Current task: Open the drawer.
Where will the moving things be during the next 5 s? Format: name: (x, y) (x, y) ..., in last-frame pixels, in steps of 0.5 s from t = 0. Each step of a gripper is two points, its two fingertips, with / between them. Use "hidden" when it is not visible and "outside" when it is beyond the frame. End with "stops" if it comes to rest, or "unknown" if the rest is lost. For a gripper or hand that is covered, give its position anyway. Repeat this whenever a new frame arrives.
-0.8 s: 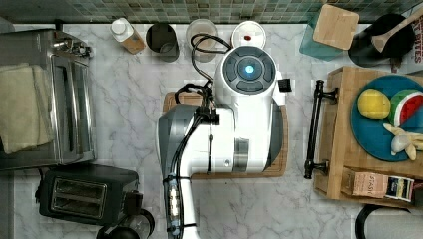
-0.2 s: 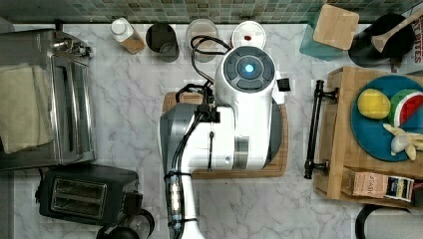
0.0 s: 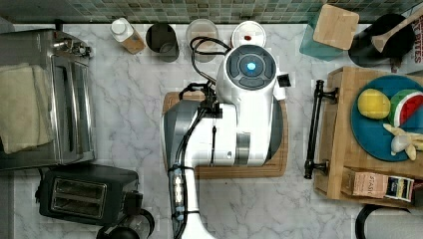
gripper: (245, 116)/(217, 98) (263, 108)/(231, 99) (318, 108)/(286, 98) (341, 122)/(309, 112) (324, 123)/(293, 117) (327, 114)/(297, 109) (338, 122)/(308, 114) (333, 129)/(305, 121) (323, 131)/(296, 124) (317, 135)/(291, 128) (316, 137)/(290, 129)

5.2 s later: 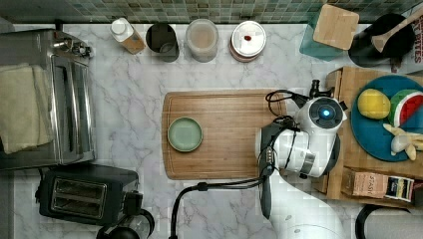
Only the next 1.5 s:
wooden drawer with black handle: (363, 135) (342, 132) (311, 127) (299, 125)
gripper: (313, 134)/(287, 125) (290, 130)/(266, 119) (251, 123)/(227, 115) (249, 122)/(224, 115)

